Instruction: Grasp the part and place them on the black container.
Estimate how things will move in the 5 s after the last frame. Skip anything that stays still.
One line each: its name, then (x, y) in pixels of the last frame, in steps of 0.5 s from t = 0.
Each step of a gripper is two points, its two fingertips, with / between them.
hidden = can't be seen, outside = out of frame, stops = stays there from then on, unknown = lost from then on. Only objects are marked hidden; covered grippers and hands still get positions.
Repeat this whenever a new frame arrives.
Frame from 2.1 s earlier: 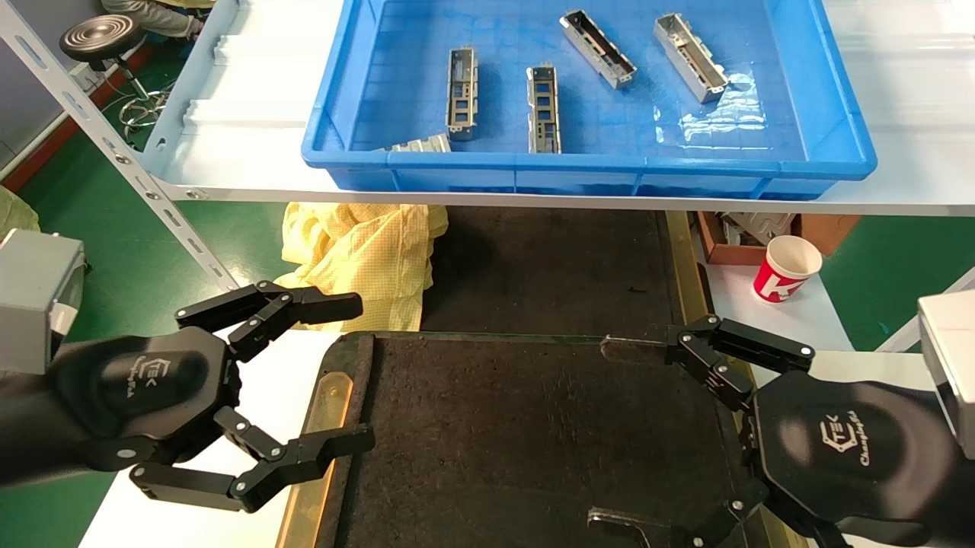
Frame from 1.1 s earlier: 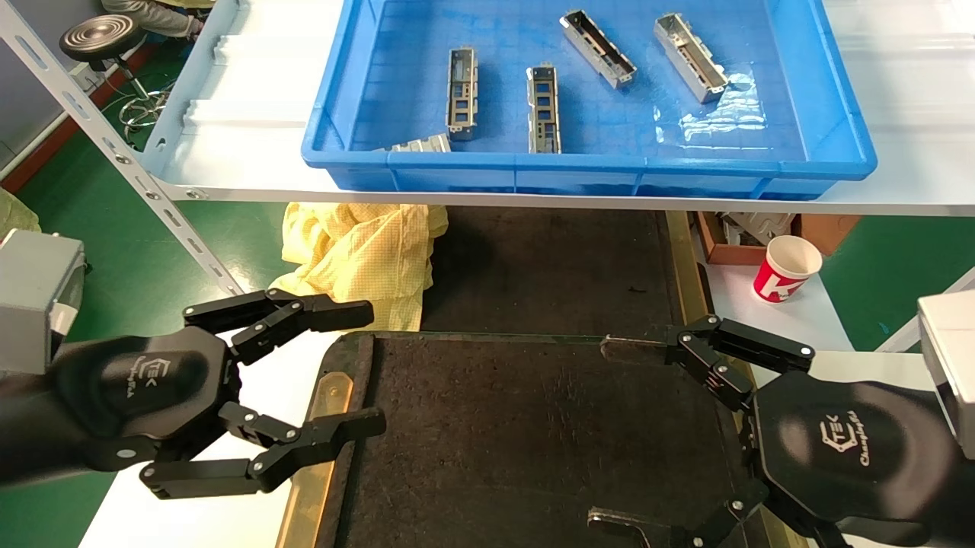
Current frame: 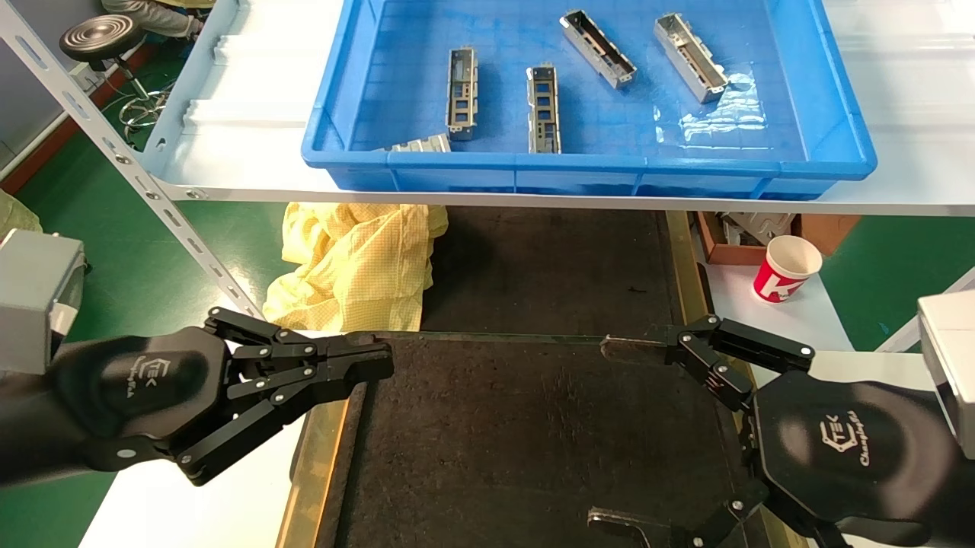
grey metal part: (690, 58) (690, 58) (690, 58) (690, 58) (690, 58) (690, 58) (690, 39) (689, 19) (671, 43) (626, 130) (562, 254)
robot's left gripper: (353, 358)/(352, 345) (353, 354)/(353, 349) (353, 354)/(353, 349) (353, 354)/(353, 349) (353, 354)/(353, 349) (353, 355)/(353, 347) (352, 370)/(349, 335) (342, 395)/(339, 316) (331, 412)/(329, 306) stops
robot's right gripper: (621, 470)/(626, 337) (651, 177)/(685, 100) (662, 32)/outside (659, 37)/(714, 0) (661, 71)/(714, 37) (669, 82)/(718, 53) (692, 67)/(726, 48) (696, 40)/(712, 31) (678, 20)/(691, 9) (653, 127)/(661, 110) (596, 274)/(598, 253)

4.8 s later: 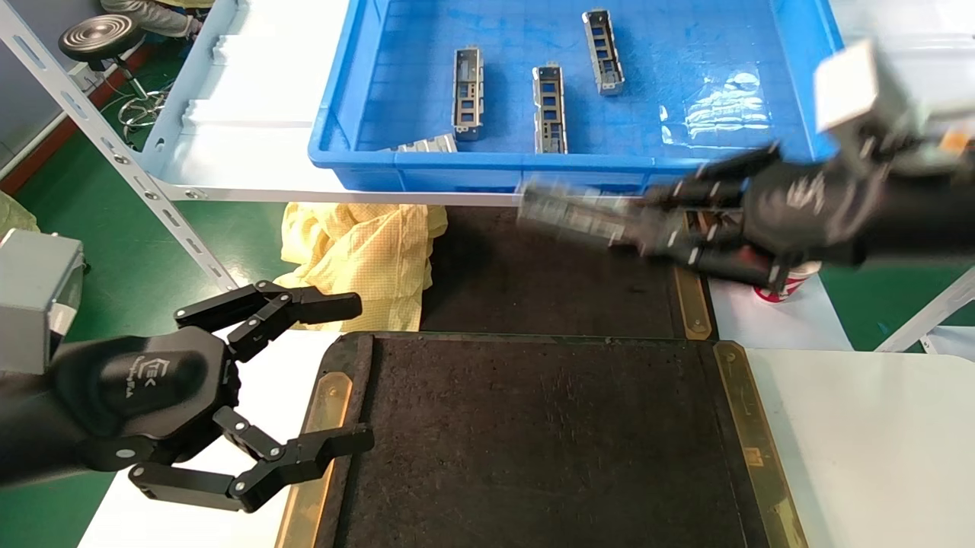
grey metal part: (590, 218) (521, 309) (466, 350) (444, 357) (426, 369) (420, 385) (414, 394) stops
robot's right gripper: (625, 217)/(629, 197) (552, 315)/(554, 295) (484, 356)/(485, 338) (457, 363)/(460, 347) (436, 382)/(439, 366) (429, 400)/(432, 384) (426, 405)/(428, 389) (422, 408)/(424, 392) (421, 407)/(424, 387) (418, 401)/(424, 361) (421, 410)/(431, 347)

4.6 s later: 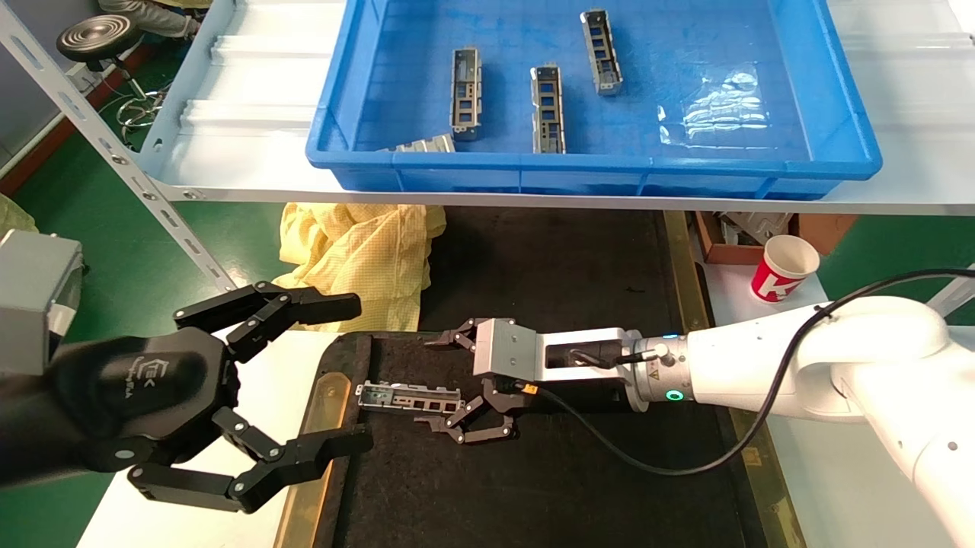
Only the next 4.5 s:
robot's right gripper: (419, 402)/(426, 357) (422, 412)/(432, 346) (423, 416)/(433, 345) (423, 416)/(433, 345) (423, 416)/(433, 346) (422, 412)/(438, 340) (447, 398)/(470, 321) (502, 397)/(525, 310) (577, 443)/(590, 330) (626, 509)/(627, 366)

